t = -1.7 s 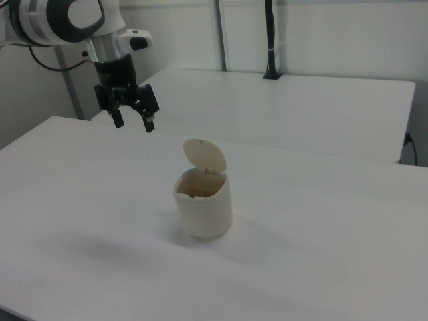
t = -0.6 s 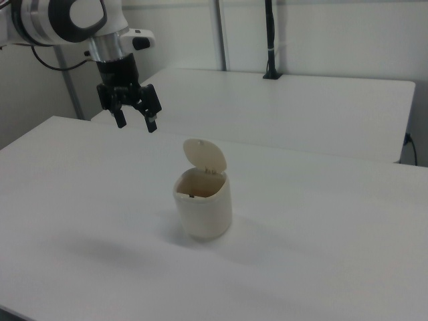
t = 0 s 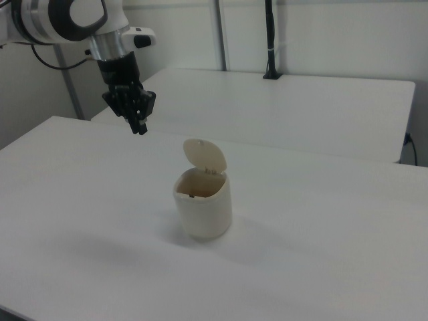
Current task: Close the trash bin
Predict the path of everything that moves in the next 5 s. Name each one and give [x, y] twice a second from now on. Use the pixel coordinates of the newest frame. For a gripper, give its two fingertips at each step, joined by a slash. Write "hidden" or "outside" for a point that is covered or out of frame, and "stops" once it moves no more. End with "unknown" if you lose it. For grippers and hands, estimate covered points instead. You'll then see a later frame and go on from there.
cream trash bin lid: [205, 156] [205, 156] [205, 156] [205, 156] [205, 156] [205, 156] [203, 161] [201, 173] [200, 180] stops
gripper: [145, 133]/[138, 132] [144, 132]/[140, 131] [144, 130]/[144, 130] [175, 124]/[175, 124] [204, 120]/[204, 120] [210, 131]/[210, 131] [201, 156]/[201, 155] [204, 172]/[204, 172] [205, 180]/[205, 180] stops

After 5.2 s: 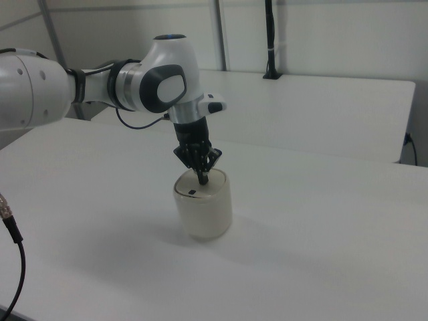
gripper: [206, 183]/[205, 182] [206, 183]/[205, 182] [206, 183]/[205, 183] [206, 183]/[205, 183] [206, 183]/[205, 183] [207, 182]/[206, 182] [199, 183]/[198, 183] [196, 190]/[194, 190] [196, 190]/[195, 189] [177, 160]/[175, 160] [155, 136]/[154, 136]

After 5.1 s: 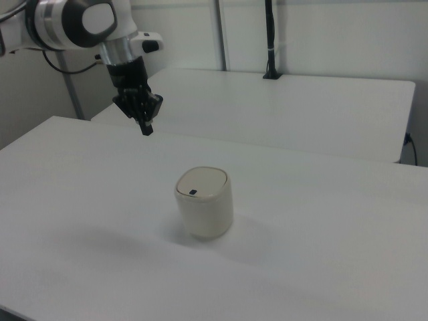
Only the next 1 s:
gripper: [150, 133]/[148, 133] [151, 129]/[130, 127] [156, 125]/[128, 122]

